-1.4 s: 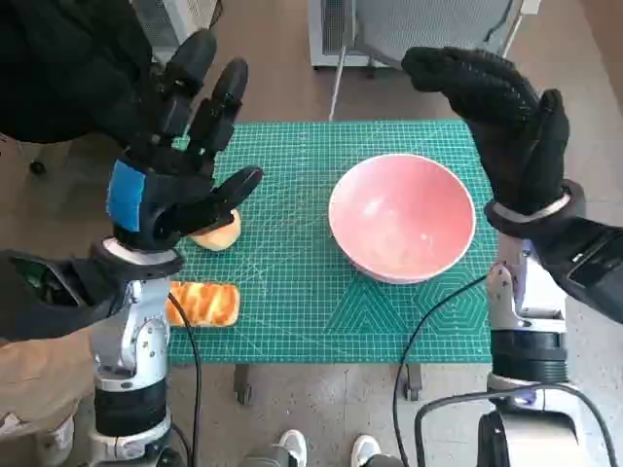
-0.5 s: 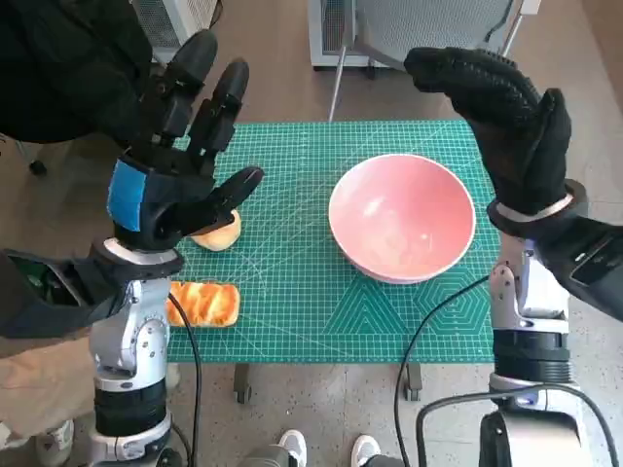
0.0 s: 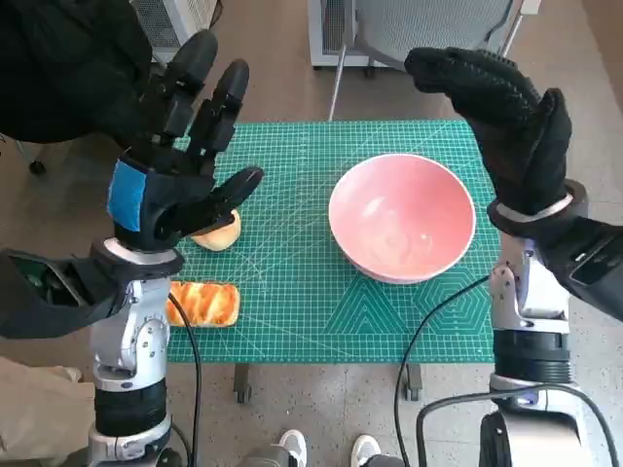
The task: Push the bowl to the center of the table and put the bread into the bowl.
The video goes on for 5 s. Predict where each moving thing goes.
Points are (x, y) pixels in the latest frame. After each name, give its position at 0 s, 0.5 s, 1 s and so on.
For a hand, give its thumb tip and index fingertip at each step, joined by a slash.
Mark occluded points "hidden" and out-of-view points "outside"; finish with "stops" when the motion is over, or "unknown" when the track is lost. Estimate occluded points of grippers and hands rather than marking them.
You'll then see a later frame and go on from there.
pink bowl: (401, 219) (401, 219) (401, 219) (401, 219) (401, 219) (401, 219) (401, 219) (401, 219) (401, 219) (395, 220) (381, 223)
left robot hand: (260, 173)/(240, 63) (259, 174)/(240, 66) (258, 176)/(239, 69) (257, 177)/(238, 72) (253, 180)/(235, 76) (250, 184)/(232, 79) (244, 184)/(228, 81) (240, 182)/(226, 82) (236, 182)/(223, 85) (230, 182)/(218, 85) (223, 186)/(210, 89)
right robot hand: (554, 91)/(409, 59) (559, 87)/(433, 63) (564, 83)/(457, 67) (568, 79)/(481, 71) (560, 97)/(487, 93) (552, 116)/(494, 114) (548, 132)/(497, 131) (548, 141)/(497, 141) (543, 147)/(493, 147) (526, 152)/(478, 151) (506, 153)/(458, 153)

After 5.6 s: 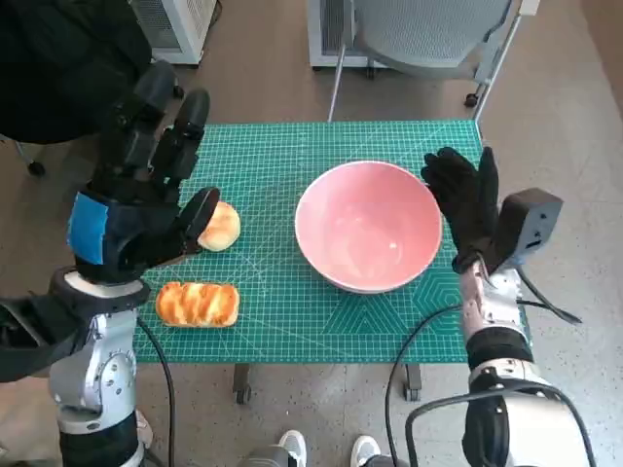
pink bowl: (368, 227) (355, 231) (336, 238) stops
left robot hand: (215, 192)/(201, 92) (210, 195)/(194, 99) (206, 200)/(187, 107) (202, 206)/(179, 115) (193, 207)/(164, 116) (201, 240)/(165, 126) (173, 296)/(209, 164) (163, 327)/(216, 220) (155, 344)/(207, 234) (161, 356)/(209, 245) (174, 355)/(223, 252)
right robot hand: (488, 150)/(442, 151) (469, 143)/(425, 146) (441, 135)/(397, 139) (445, 123)/(397, 126) (488, 80)/(426, 75) (527, 54)/(422, 38) (540, 55)/(425, 36) (538, 58)/(423, 41) (536, 60)/(421, 44) (536, 60)/(421, 45) (541, 59)/(424, 44)

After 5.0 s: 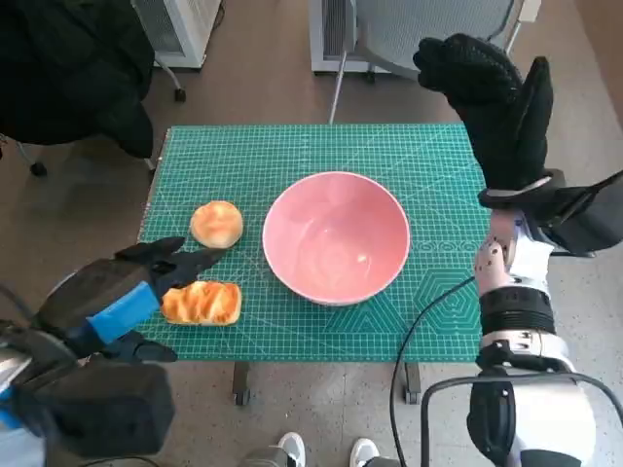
long ridged bread loaf: (198, 304) (198, 304) (198, 304) (198, 304) (198, 304) (198, 304) (200, 302) (200, 296) (201, 288) (201, 293) (202, 284)
left robot hand: (174, 355)/(223, 252) (185, 339)/(236, 245) (191, 326)/(233, 235) (193, 325)/(226, 242) (192, 325)/(216, 251) (192, 328)/(213, 260) (194, 329)/(216, 267) (193, 323)/(217, 268) (188, 312)/(216, 269) (188, 316)/(218, 274) (189, 310)/(225, 267)

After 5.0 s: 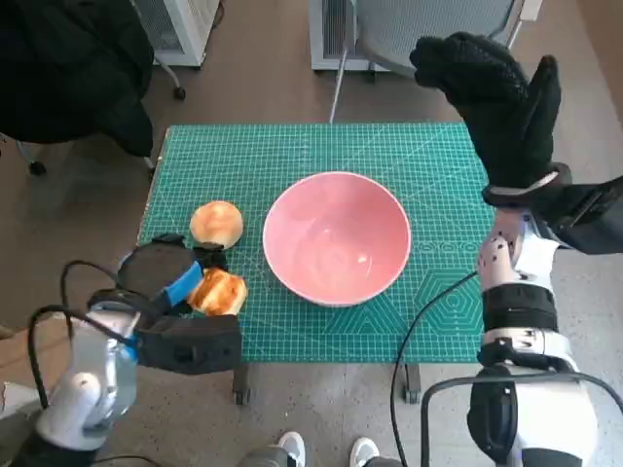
long ridged bread loaf: (202, 284) (232, 249) (262, 213) (296, 183) (332, 183) (348, 195) (358, 208) (338, 235) (334, 244) (336, 241) (340, 237)
left robot hand: (189, 310)/(225, 267) (215, 274)/(258, 230) (240, 237)/(291, 194) (270, 206)/(327, 163) (305, 201)/(366, 164) (322, 209)/(382, 176) (331, 221)/(389, 189) (331, 224)/(393, 178) (321, 221)/(384, 163) (286, 216)/(345, 148) (245, 212)/(300, 133)
right robot hand: (549, 58)/(421, 43) (548, 59)/(420, 43) (548, 59)/(419, 44) (548, 60)/(419, 44) (556, 63)/(425, 46) (562, 66)/(430, 48) (564, 65)/(432, 47) (560, 67)/(431, 49) (558, 68)/(430, 50) (554, 69)/(426, 52) (550, 70)/(422, 54)

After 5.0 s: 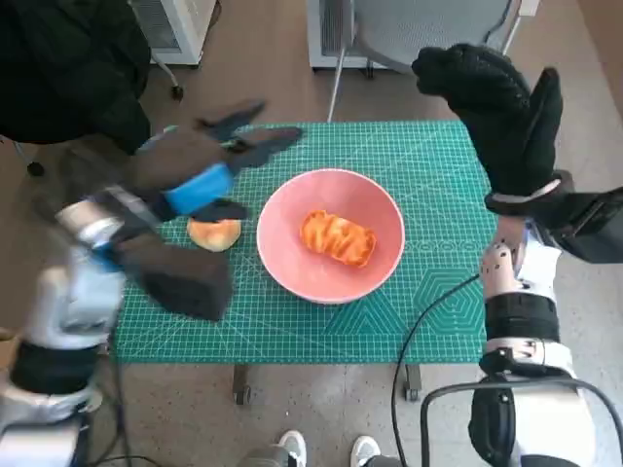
left robot hand: (245, 212)/(300, 133) (214, 227)/(264, 145) (188, 239)/(234, 156) (186, 245)/(229, 165) (194, 251)/(231, 174) (197, 249)/(232, 177) (201, 249)/(233, 181) (206, 251)/(236, 188) (211, 251)/(238, 193) (215, 251)/(241, 197) (218, 251)/(245, 200)

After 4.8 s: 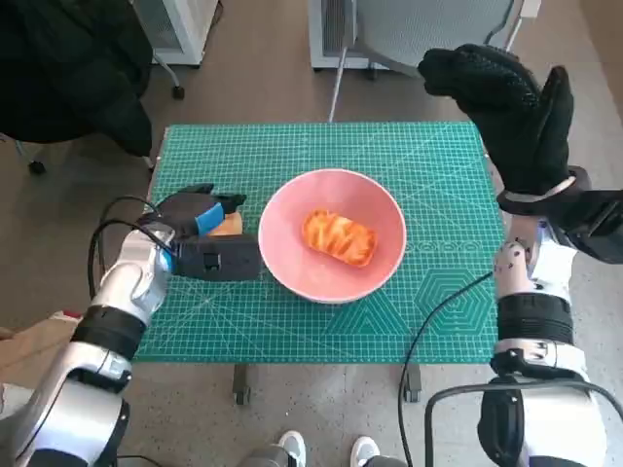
round bread bun: (216, 226) (216, 226) (216, 226) (215, 226) (212, 226) (212, 224) (207, 207) (212, 191) (226, 179) (262, 175) (311, 179)
left robot hand: (218, 251)/(244, 199) (218, 250)/(245, 201) (216, 249)/(244, 206) (211, 247)/(239, 212) (208, 245)/(236, 213) (208, 243)/(236, 212) (202, 228)/(232, 195) (206, 214)/(238, 173) (218, 203)/(253, 158) (249, 197)/(290, 153) (294, 199)/(343, 162)

